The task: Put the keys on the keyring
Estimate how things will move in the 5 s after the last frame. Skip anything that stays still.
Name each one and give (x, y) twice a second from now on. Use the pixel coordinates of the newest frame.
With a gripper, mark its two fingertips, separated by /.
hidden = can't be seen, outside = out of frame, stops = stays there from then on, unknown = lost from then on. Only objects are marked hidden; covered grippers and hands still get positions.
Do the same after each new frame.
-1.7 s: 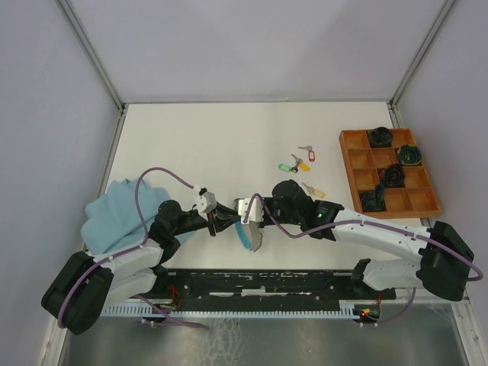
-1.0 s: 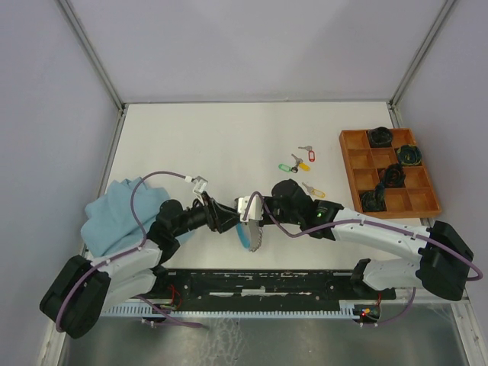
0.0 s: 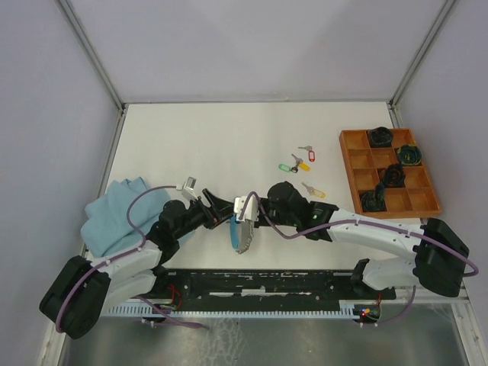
large keyring with blue handle: (242, 232) (241, 232) (241, 231) (241, 231) (241, 231) (257, 231) (265, 230) (264, 231) (262, 232) (259, 232) (258, 233)
robot's left gripper: (232, 213)/(240, 206) (235, 220)/(241, 209) (241, 221)/(245, 210) (243, 218)/(245, 212) (244, 219)/(246, 214) (246, 216)/(247, 211) (246, 218)/(252, 212) (245, 230)/(255, 225) (245, 229)/(254, 226) (242, 226)/(253, 220) (244, 223)/(251, 209)
robot's right gripper: (250, 211)/(250, 211) (248, 211)/(248, 211) (246, 210)/(246, 210) (245, 208)/(245, 208) (249, 204)/(249, 203) (251, 201)/(253, 195) (272, 212)/(279, 203) (276, 217)/(283, 212) (274, 223)/(277, 221) (268, 215)/(268, 215) (263, 215)/(263, 215)

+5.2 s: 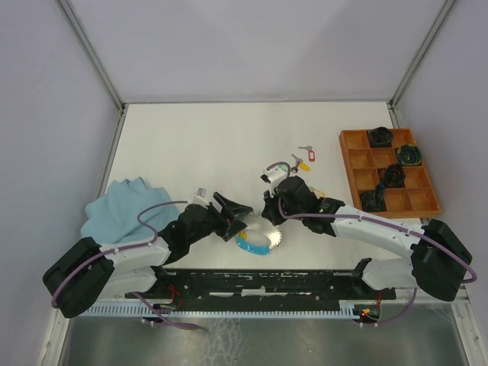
large keyring with blue handle: (258, 233) (258, 223) (261, 217) (260, 219) (262, 219) (259, 218) (254, 215) (251, 212) (242, 204) (236, 179) (233, 174)
robot's left gripper: (244, 224)/(251, 208) (244, 222)/(251, 204) (246, 222)/(251, 201) (246, 218)/(248, 196) (249, 222)/(252, 200) (251, 218)/(253, 201) (250, 207)/(250, 204) (246, 208)/(248, 206) (238, 199)/(241, 198) (232, 175)/(235, 176) (229, 172)/(232, 172)
robot's right gripper: (263, 212)/(263, 212) (261, 202)/(261, 202) (258, 200)/(258, 200) (256, 203)/(256, 203) (255, 203)/(255, 203) (255, 205)/(255, 205) (258, 216)/(259, 215) (260, 227)/(265, 219) (256, 228)/(258, 218) (247, 211)/(252, 202) (245, 208)/(250, 202)

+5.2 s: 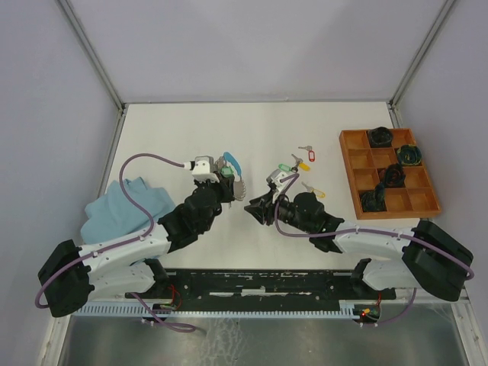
large keyring with blue handle: (233, 176) (234, 180) (234, 182) (235, 185) (243, 196) (247, 203) (248, 204) (250, 205) stops
robot's left gripper: (229, 175)/(232, 175) (230, 180)/(233, 179) (232, 183)/(235, 182) (232, 186)/(235, 185) (228, 188)/(238, 185) (219, 200)/(238, 198) (229, 200)/(245, 205) (241, 199)/(251, 211) (250, 206)/(254, 216) (257, 209)/(258, 218) (259, 214)/(259, 214)
robot's right gripper: (245, 207)/(249, 202) (235, 203)/(238, 200) (236, 207)/(238, 204) (238, 208)/(238, 208) (244, 211)/(244, 211) (252, 211)/(252, 211) (260, 210)/(260, 210) stops

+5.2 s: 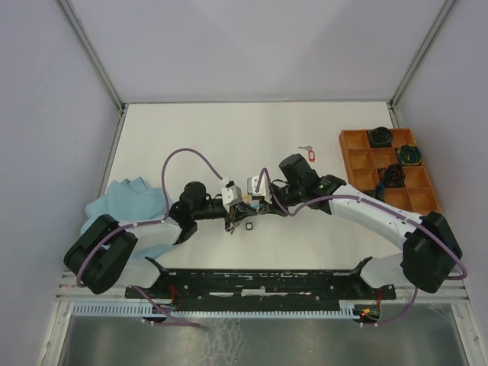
robot's left gripper: (257, 212)/(257, 212) (250, 204)/(250, 204) (246, 202)/(246, 202) (246, 202)/(246, 202) (246, 202)/(246, 202) (247, 203)/(247, 203) (247, 204)/(247, 204) (246, 204)/(247, 204) (237, 198)/(242, 204) (242, 198)/(245, 203) (245, 203)/(246, 206)
robot's right gripper: (259, 211)/(259, 211) (259, 205)/(260, 199) (254, 201)/(255, 194) (251, 205)/(251, 200) (250, 203)/(250, 199) (248, 201)/(248, 197) (248, 205)/(248, 202) (249, 203)/(249, 203) (252, 199)/(252, 199) (251, 196)/(251, 196) (249, 200)/(249, 200)

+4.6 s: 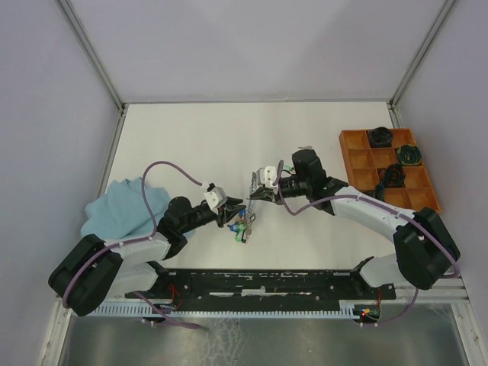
large keyring with blue handle: (249, 205) (248, 207) (248, 209) (246, 209) (241, 201) (235, 191) (236, 191) stops
key with yellow tag: hidden hidden hidden hidden hidden (314, 191) (314, 191) (314, 191) (306, 197) (298, 200) (298, 201)
robot's left gripper: (244, 201)/(246, 205) (246, 203)/(247, 206) (247, 204)/(247, 204) (245, 206)/(245, 206) (239, 195)/(239, 195) (219, 182)/(219, 182) (216, 185)/(216, 185) (221, 186)/(221, 186) (225, 188)/(225, 188) stops
robot's right gripper: (251, 197)/(251, 197) (249, 201)/(249, 201) (248, 202)/(248, 202) (251, 201)/(251, 197) (266, 193)/(273, 181) (286, 185)/(308, 174) (307, 182)/(326, 180) (311, 190)/(318, 190) (305, 194)/(309, 195) (286, 198)/(296, 196) (290, 203)/(297, 196)

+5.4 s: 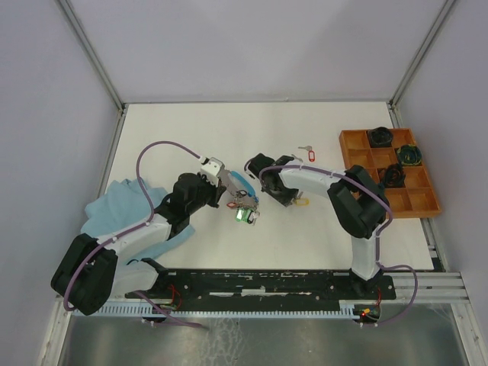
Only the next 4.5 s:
key with yellow tag: (298, 201) (301, 201) hidden hidden hidden (286, 219) stops
robot's right gripper: (291, 202)/(294, 197) (296, 201)/(296, 200) (288, 193)/(288, 193) (278, 201)/(278, 201) (281, 213)/(281, 213) (277, 208)/(286, 204) (280, 213)/(286, 211) (282, 215)/(286, 213) stops

